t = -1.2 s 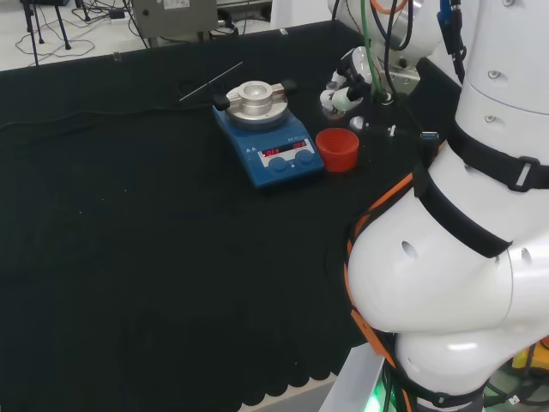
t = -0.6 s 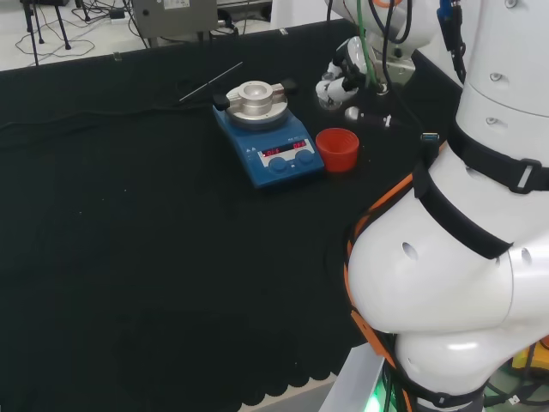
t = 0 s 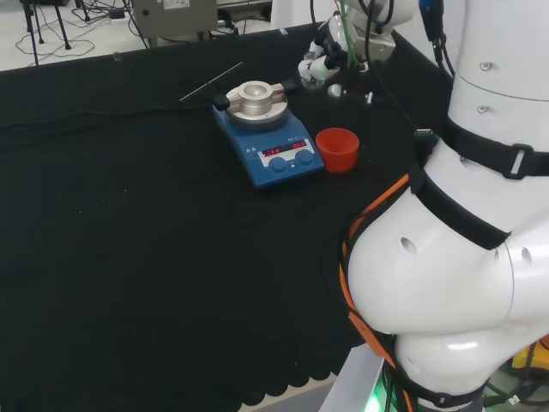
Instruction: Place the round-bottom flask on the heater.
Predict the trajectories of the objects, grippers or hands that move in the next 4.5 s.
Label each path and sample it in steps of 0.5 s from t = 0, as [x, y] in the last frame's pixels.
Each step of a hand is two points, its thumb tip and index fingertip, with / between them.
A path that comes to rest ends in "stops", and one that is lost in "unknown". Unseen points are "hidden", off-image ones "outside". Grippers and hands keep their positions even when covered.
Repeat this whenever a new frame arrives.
clear glass round-bottom flask: [311, 76] [290, 72] [279, 72] [268, 72] [258, 73] [256, 78] [254, 82] stops
five-fingered robot hand: [333, 91]/[315, 71] [312, 82]/[293, 64] [302, 81]/[282, 65] [291, 81]/[271, 65] [282, 80]/[262, 66] [280, 84]/[260, 70] [281, 87]/[259, 73] [283, 87]/[260, 75] stops

